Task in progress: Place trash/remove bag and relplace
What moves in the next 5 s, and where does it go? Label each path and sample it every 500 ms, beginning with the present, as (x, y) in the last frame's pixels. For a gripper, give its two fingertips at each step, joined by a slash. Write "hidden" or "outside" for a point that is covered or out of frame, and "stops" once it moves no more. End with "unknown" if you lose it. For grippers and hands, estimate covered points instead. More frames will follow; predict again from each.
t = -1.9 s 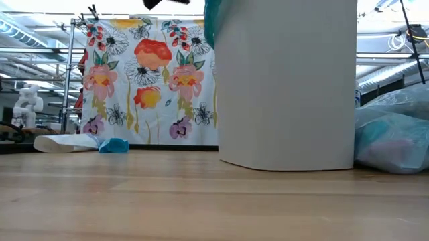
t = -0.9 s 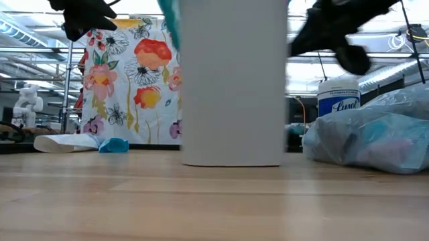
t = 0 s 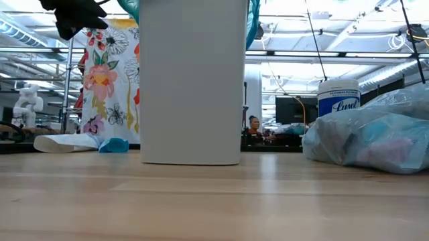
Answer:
robot's left gripper: (110, 30)/(109, 20) (109, 30)/(109, 19) (109, 29)/(110, 18) (109, 30)/(111, 18) (109, 30)/(111, 18) (109, 31)/(111, 19) (111, 34)/(113, 23) (113, 38)/(115, 28) (112, 34)/(113, 23) (127, 14)/(126, 4) (127, 14)/(126, 4)
robot's right gripper: outside outside outside outside outside outside (256, 33)/(256, 33) outside/(263, 1) outside outside (299, 23)/(309, 34)

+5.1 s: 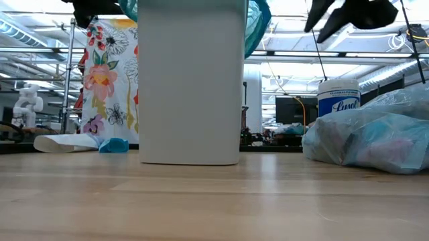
teal bin liner: (196, 8) (196, 8) (196, 8) (197, 8) (198, 11) (198, 13) (196, 17) (195, 20) (194, 22) (194, 23) (190, 26)
robot's left gripper: (127, 14)/(126, 4) (125, 19)/(124, 10) (126, 19)/(126, 19) (140, 34)/(140, 34) (139, 49)/(139, 49) (147, 21)/(147, 21) (155, 58)/(155, 58) (143, 86)/(143, 86) (134, 41)/(134, 41) (120, 45)/(120, 45) (129, 23)/(129, 23)
robot's right gripper: (306, 31)/(317, 41) (303, 38)/(313, 46) (276, 24)/(276, 24) (252, 33)/(252, 33) (255, 53)/(255, 53) (254, 26)/(254, 26) (243, 61)/(243, 61) (247, 74)/(247, 74) (254, 37)/(254, 37) (257, 29)/(257, 29) (243, 38)/(243, 38)

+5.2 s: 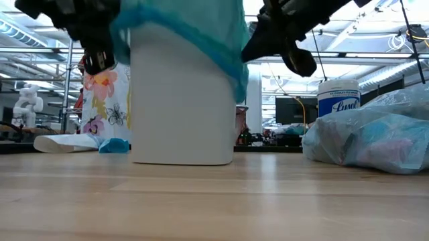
robot's left gripper: (130, 52)/(130, 52) (128, 52)/(128, 52) (119, 20)/(118, 17) (114, 31)/(112, 29) (99, 64)/(97, 63) (95, 82)/(94, 81) (93, 84)/(91, 83) stops
robot's right gripper: (238, 58)/(238, 58) (250, 40)/(250, 40) (270, 23)/(270, 23) (288, 74)/(288, 74) (305, 88)/(305, 88) (319, 87)/(319, 87) (322, 77)/(322, 77) (341, 60)/(341, 60) (347, 53)/(347, 53) stops

